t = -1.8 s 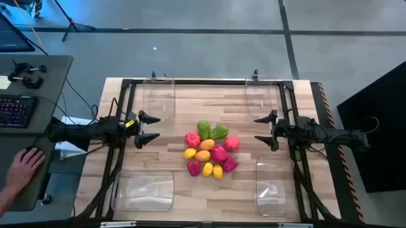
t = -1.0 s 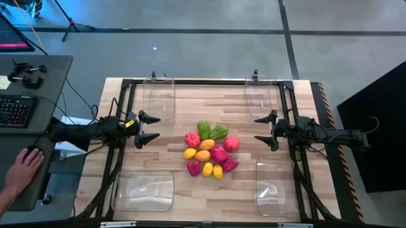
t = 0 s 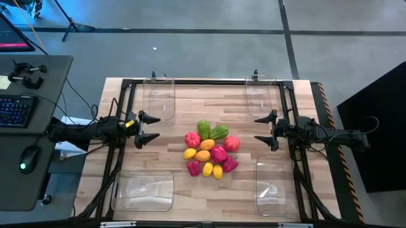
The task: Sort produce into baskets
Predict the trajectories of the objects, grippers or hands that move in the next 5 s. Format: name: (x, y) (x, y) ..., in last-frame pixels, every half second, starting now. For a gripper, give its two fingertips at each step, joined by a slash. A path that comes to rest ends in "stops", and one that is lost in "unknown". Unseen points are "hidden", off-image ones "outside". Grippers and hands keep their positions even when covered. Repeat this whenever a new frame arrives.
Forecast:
robot's right gripper: (254, 136)/(254, 122) (254, 136)/(254, 122) (254, 136)/(254, 122) (254, 136)/(254, 122) (254, 136)/(254, 122) (262, 126)/(258, 115) (265, 98)/(261, 92) (213, 124)/(217, 120) (233, 142)/(245, 137) (233, 140)/(244, 134) (229, 140)/(241, 132)

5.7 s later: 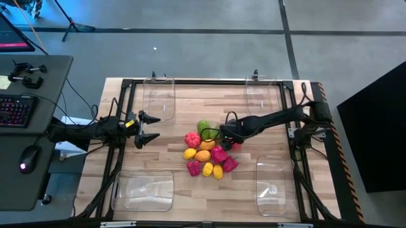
red pomegranate-like fruit: (233, 142) (245, 125) (257, 108) (265, 98) (260, 98) stops
red lobed fruit: (192, 139) (192, 139) (192, 139) (192, 139) (192, 139) (192, 139) (192, 139) (192, 139) (192, 139) (193, 139) (196, 131)
robot's left gripper: (161, 121)/(160, 134) (161, 121)/(160, 134) (161, 121)/(160, 134) (161, 121)/(160, 134) (161, 121)/(160, 134) (154, 111)/(149, 120) (170, 114)/(171, 127) (184, 124)/(187, 140) (193, 132)/(196, 147) (193, 133)/(197, 147) (194, 128)/(197, 140)
robot's right gripper: (226, 145)/(239, 138) (227, 143)/(237, 138) (252, 101)/(265, 97) (258, 96)/(271, 93) (253, 94)/(267, 92) (246, 90)/(257, 87) (247, 97)/(258, 91) (249, 103)/(260, 95) stops

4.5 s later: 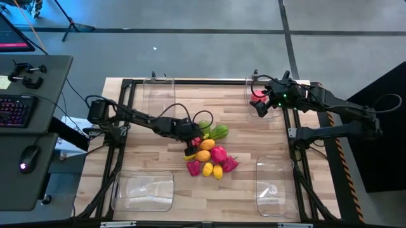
red lobed fruit: (193, 139) (196, 131) (217, 96) (244, 99) (261, 102) (263, 106) (264, 109) stops
robot's left gripper: (193, 133)/(197, 147) (194, 128)/(197, 140) (222, 91)/(228, 102) (254, 94)/(260, 105) (261, 95)/(267, 107) (258, 94)/(265, 108) (240, 86)/(245, 102) (204, 99)/(211, 114) (181, 100)/(188, 112) stops
robot's right gripper: (250, 102)/(261, 93) (250, 102)/(261, 92) (255, 78)/(265, 70) (255, 76)/(266, 68) (255, 76)/(266, 69) (255, 76)/(266, 69) (255, 77)/(265, 69) (241, 84)/(251, 75) (215, 122)/(219, 109) (220, 138)/(219, 124) (219, 139)/(219, 127)

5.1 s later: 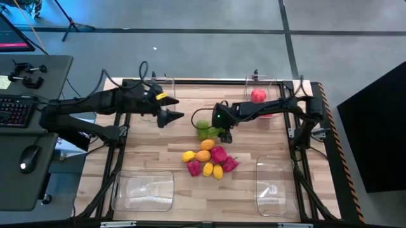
green ridged chayote: (216, 130) (194, 116) (172, 102) (162, 101) (160, 104) (158, 109) (157, 110) (157, 110) (157, 110) hidden (157, 110)
robot's left gripper: (179, 101)/(184, 113) (158, 79)/(165, 90) (159, 79)/(167, 90) (159, 79)/(167, 90) (159, 79)/(167, 90) (159, 78)/(167, 90) (175, 90)/(184, 100) (198, 114)/(207, 123) (197, 118)/(208, 127) (199, 124)/(209, 133) (202, 117)/(208, 123)
robot's right gripper: (218, 135)/(218, 125) (189, 104)/(194, 93) (166, 104)/(171, 96) (154, 107)/(160, 99) (156, 103)/(164, 94) (187, 96)/(192, 84) (225, 116)/(230, 106) (241, 121)/(248, 114) stops

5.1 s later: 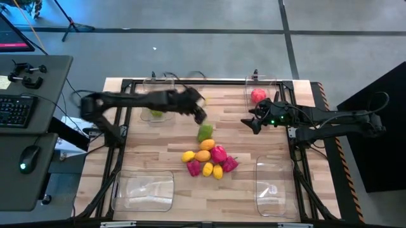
green chayote: (205, 132) (205, 132) (205, 132) (204, 133) (197, 134) (195, 127) (173, 103) (158, 96) (164, 107) stops
robot's left gripper: (199, 107)/(204, 113) (195, 106)/(200, 112) (202, 117)/(208, 126) (201, 121)/(208, 129) (201, 128)/(208, 136) (197, 126)/(202, 134) (187, 88)/(193, 95) (159, 91)/(168, 94) (163, 92)/(175, 97) (181, 110)/(189, 119) (185, 143)/(189, 159)
robot's right gripper: (241, 120)/(248, 111) (241, 118)/(249, 111) (241, 119)/(249, 111) (241, 119)/(249, 111) (239, 121)/(247, 113) (239, 121)/(247, 114) (239, 121)/(247, 114) (239, 120)/(248, 112) (237, 118)/(245, 110) (234, 120)/(239, 111) (236, 122)/(242, 112)

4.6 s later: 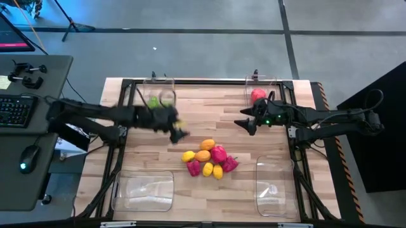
yellow lemon: (188, 156) (188, 156) (188, 156) (189, 153) (181, 148) (159, 169) (151, 184) (155, 183) (159, 181) stops
magenta bell pepper: (193, 168) (193, 168) (194, 168) (196, 173) (196, 176) stops
robot's left gripper: (182, 122)/(190, 133) (186, 143)/(190, 159) (187, 148)/(190, 161) (186, 149)/(190, 158) (188, 136)/(190, 140) (151, 177)/(151, 184) (147, 179)/(147, 188) (154, 171)/(156, 185) (190, 148)/(193, 161) (203, 150)/(204, 162) (205, 152)/(206, 162)
robot's right gripper: (234, 121)/(240, 112) (236, 123)/(243, 113) (239, 126)/(245, 115) (239, 126)/(245, 115) (239, 126)/(245, 115) (234, 126)/(240, 119) (231, 128)/(235, 121) (230, 139)/(233, 129) (234, 141)/(237, 130) (234, 136)/(238, 126) (234, 136)/(238, 125)

